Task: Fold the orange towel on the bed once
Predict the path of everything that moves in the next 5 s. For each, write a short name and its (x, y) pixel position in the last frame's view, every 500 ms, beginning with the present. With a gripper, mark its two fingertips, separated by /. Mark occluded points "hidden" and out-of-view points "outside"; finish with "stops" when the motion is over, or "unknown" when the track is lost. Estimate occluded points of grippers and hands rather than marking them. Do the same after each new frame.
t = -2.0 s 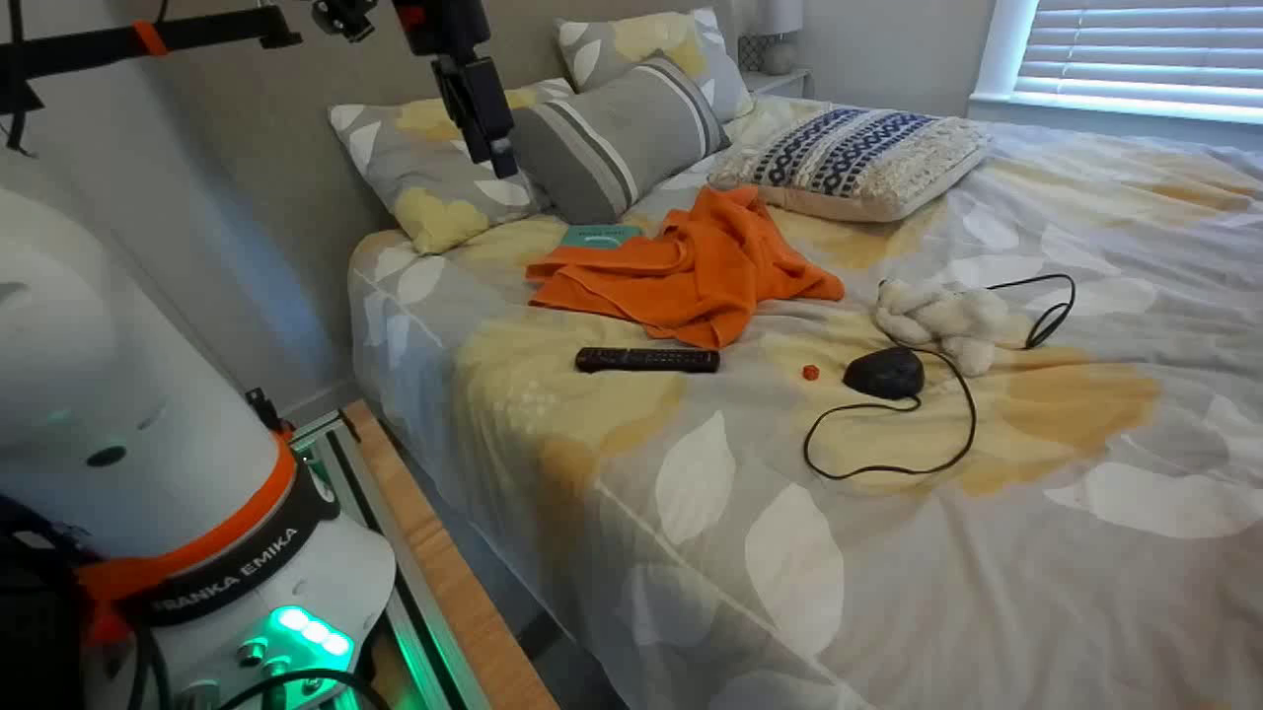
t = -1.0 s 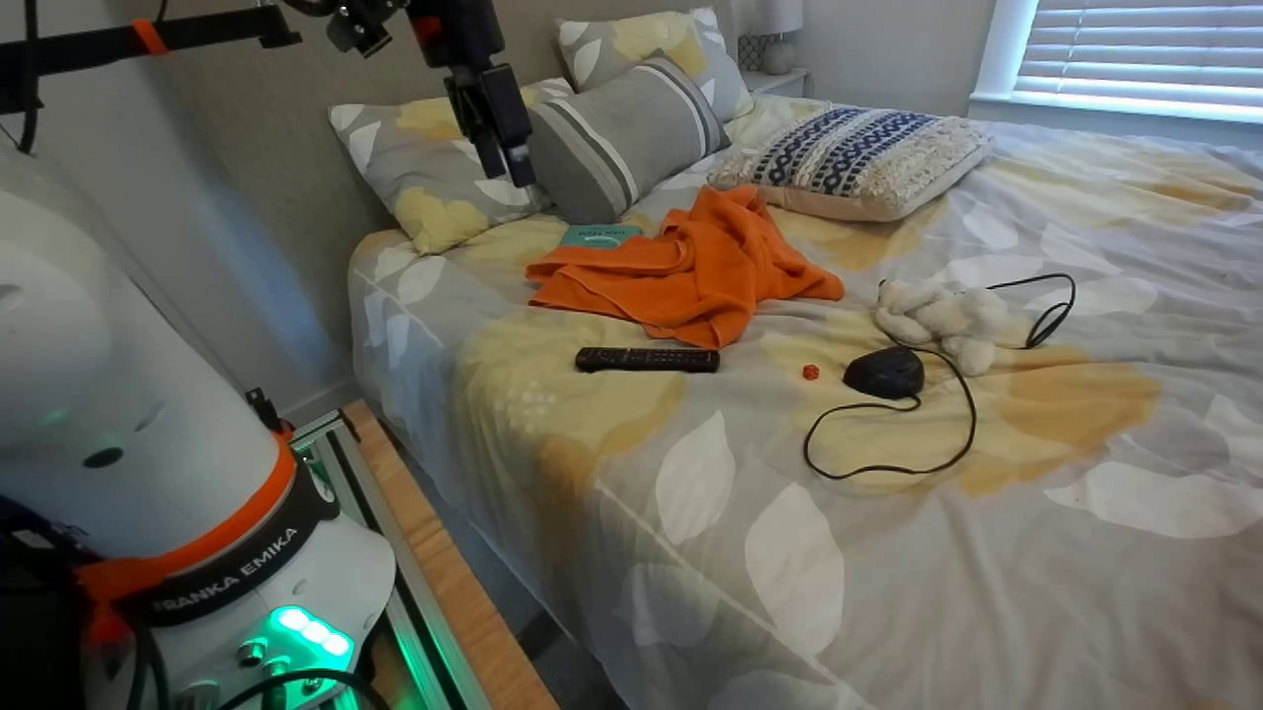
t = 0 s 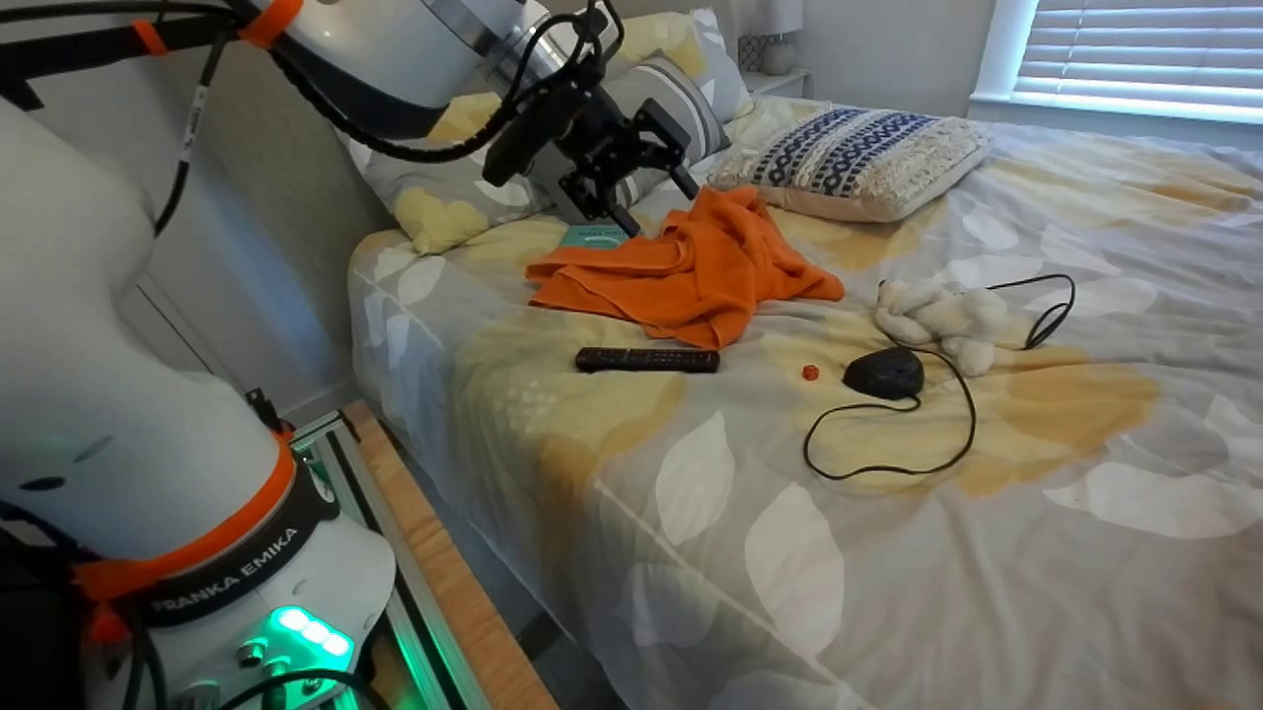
gripper: (693, 194)/(639, 231) (711, 179)/(658, 226) (685, 168)/(646, 225) (663, 236)/(622, 275) (665, 230)/(625, 270) (648, 242)/(611, 282) (620, 273)/(584, 309) (620, 292)/(589, 331) (630, 286)/(603, 327) (650, 275)/(632, 308) (631, 291)/(627, 299)

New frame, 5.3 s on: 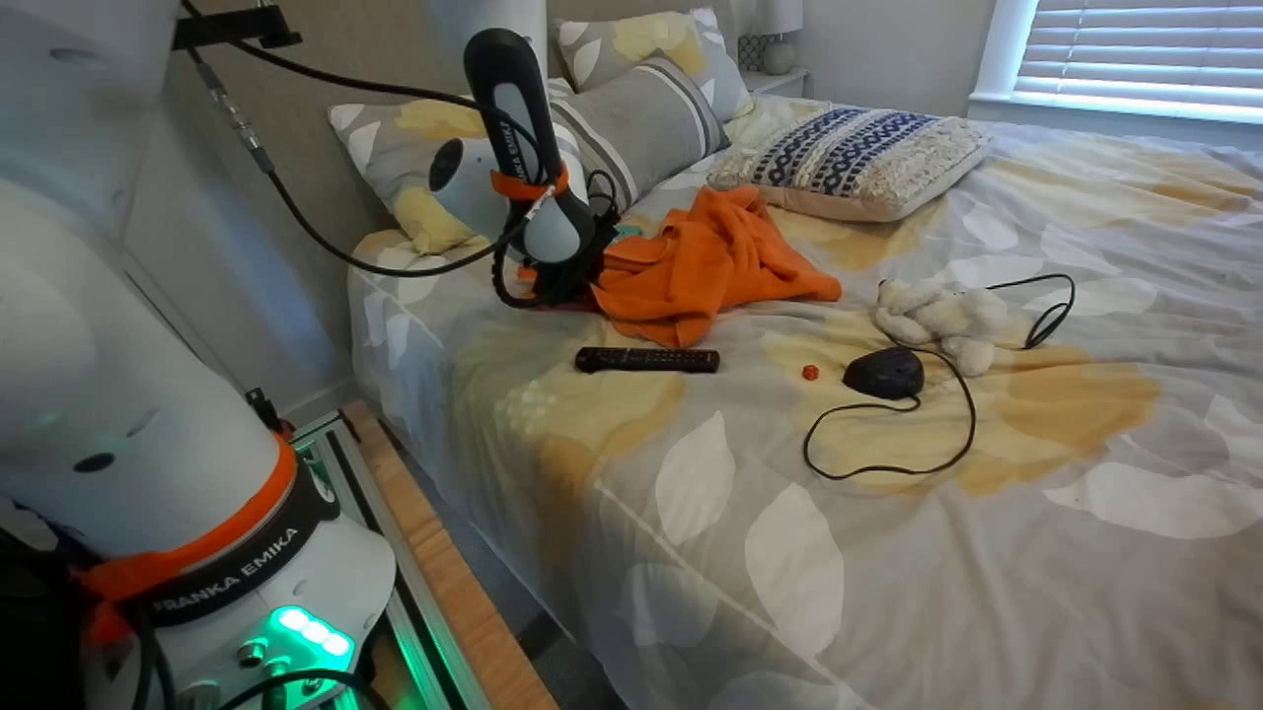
orange towel: (685, 270) (658, 278) (630, 286) (609, 293) (602, 298) (604, 300) (624, 284) (652, 237) (665, 212) (657, 224) (654, 250)
gripper: (601, 290)/(598, 294) (524, 300)/(520, 303) (473, 336)/(468, 338) (463, 323)/(457, 326) (484, 284)/(478, 287) (480, 288)/(474, 290) (577, 250)/(571, 253) (661, 109)/(656, 113) (663, 95)/(658, 99) (649, 95)/(645, 99) (631, 162)/(627, 165)

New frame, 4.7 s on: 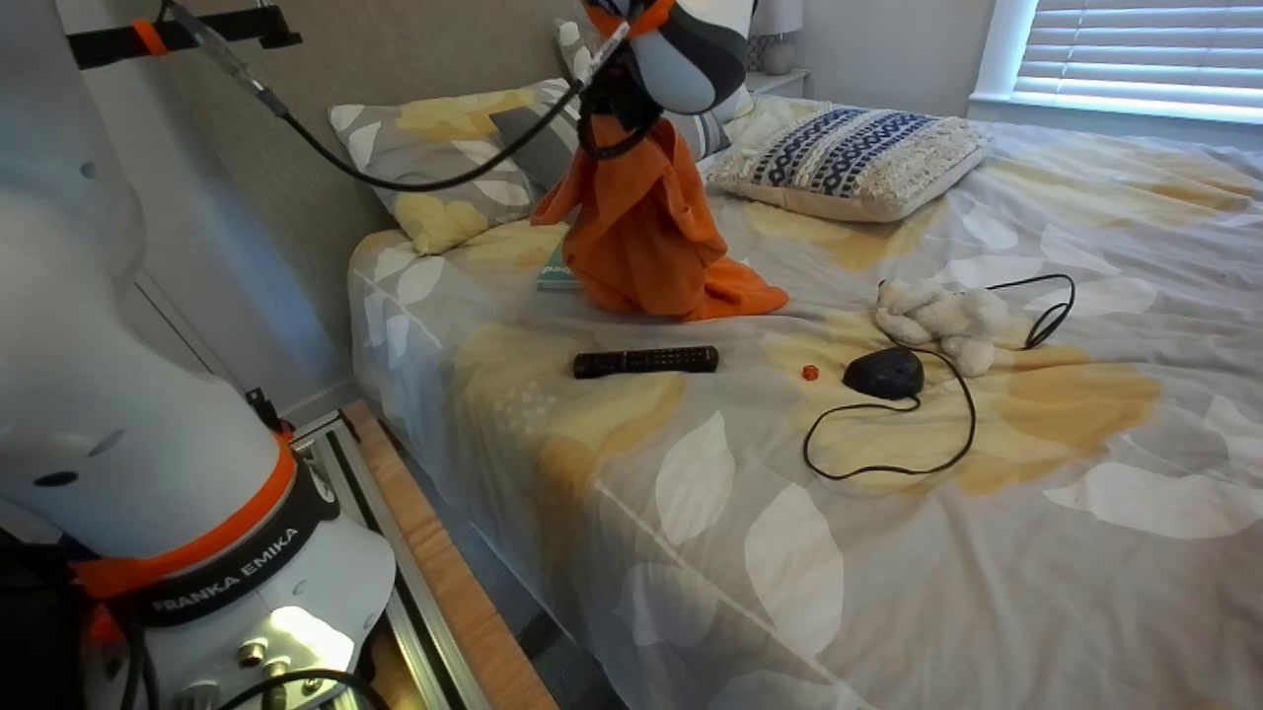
orange towel: (651, 233) (657, 264) stops
gripper: (632, 112)/(628, 115) (641, 185)/(637, 188) (658, 196)/(655, 200) (679, 217)/(676, 221) (678, 236)/(675, 239) (695, 217)/(675, 241) (730, 173)/(694, 211) (740, 185)/(691, 212) (695, 172)/(637, 177) (671, 206)/(615, 192) (677, 215)/(620, 202)

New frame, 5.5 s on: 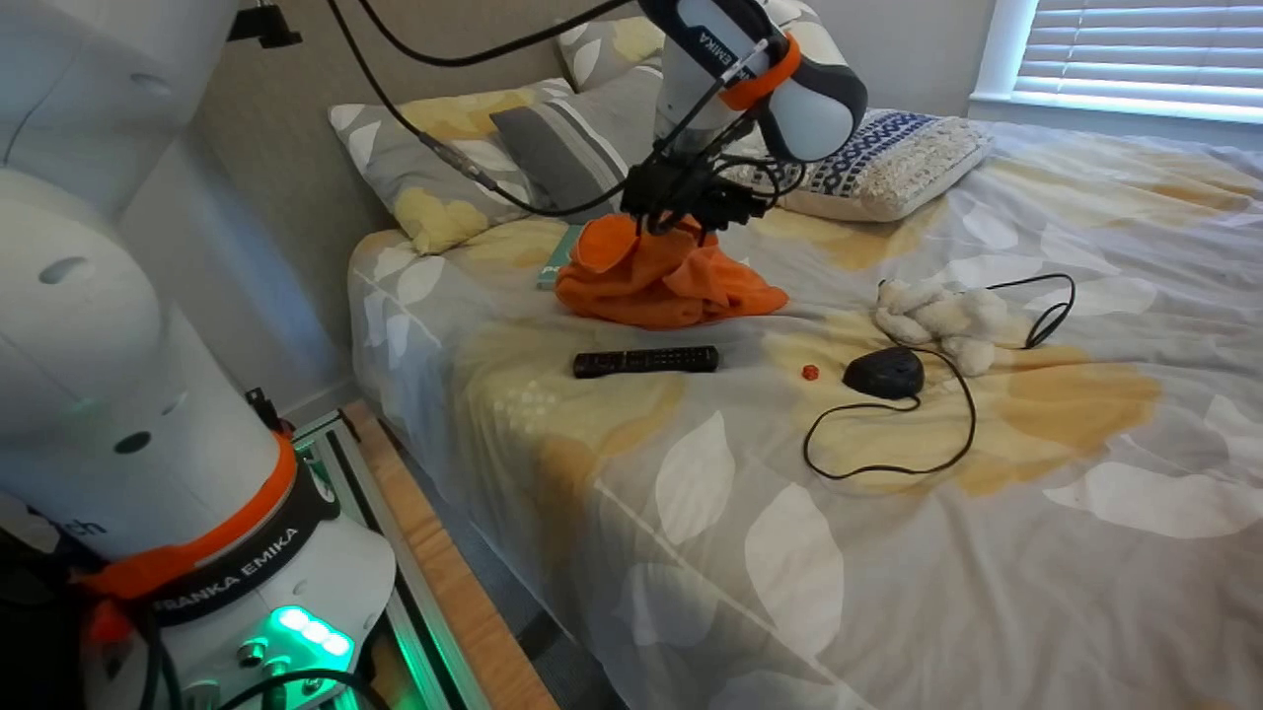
gripper: (697, 244)/(641, 234) (678, 250)/(649, 245) (629, 216)/(626, 214) (622, 151)/(619, 148) (627, 148)/(624, 145) (662, 171)/(660, 169) (635, 199)/(633, 196) (635, 215)/(631, 208) (643, 196)/(629, 163) (632, 215)/(603, 172) (671, 205)/(625, 178)

